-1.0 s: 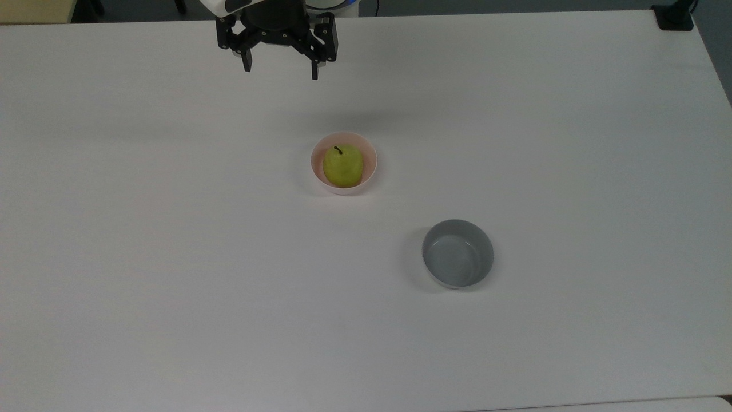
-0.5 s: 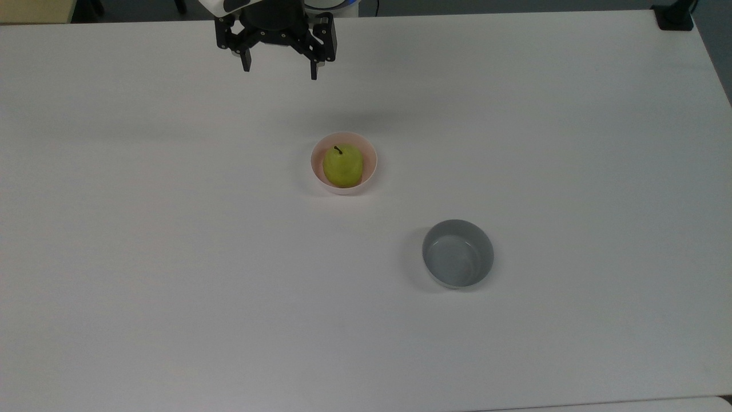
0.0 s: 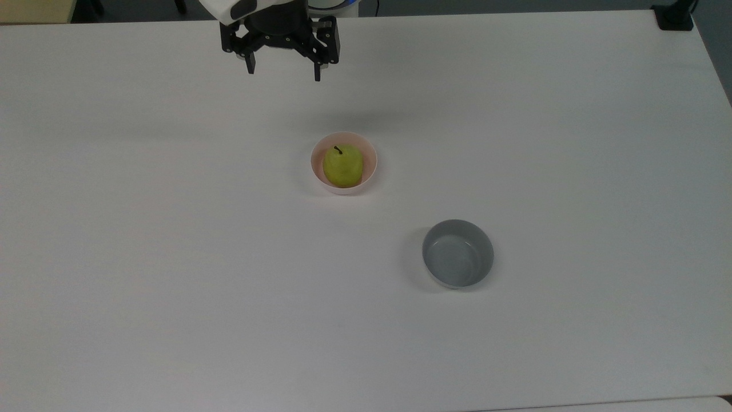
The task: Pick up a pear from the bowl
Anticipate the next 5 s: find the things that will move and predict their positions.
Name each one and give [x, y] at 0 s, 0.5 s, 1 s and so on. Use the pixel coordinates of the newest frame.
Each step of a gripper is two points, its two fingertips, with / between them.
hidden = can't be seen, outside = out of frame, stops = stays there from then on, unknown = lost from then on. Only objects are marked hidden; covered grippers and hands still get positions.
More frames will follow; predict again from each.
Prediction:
green pear: [343, 166] [343, 166] [343, 166] [343, 166] [343, 166] [344, 167] [342, 150] [318, 125] [250, 150] [221, 188] [221, 196]
gripper: [255, 70]/[315, 76] [284, 94]/[340, 89] [314, 137]/[363, 126] [323, 157]/[367, 144] [325, 162]/[364, 151] [328, 163]/[361, 154] [325, 147]/[360, 137] [302, 117]/[344, 109] [218, 146]/[259, 145] [203, 185]/[241, 186] [196, 187]/[240, 188]

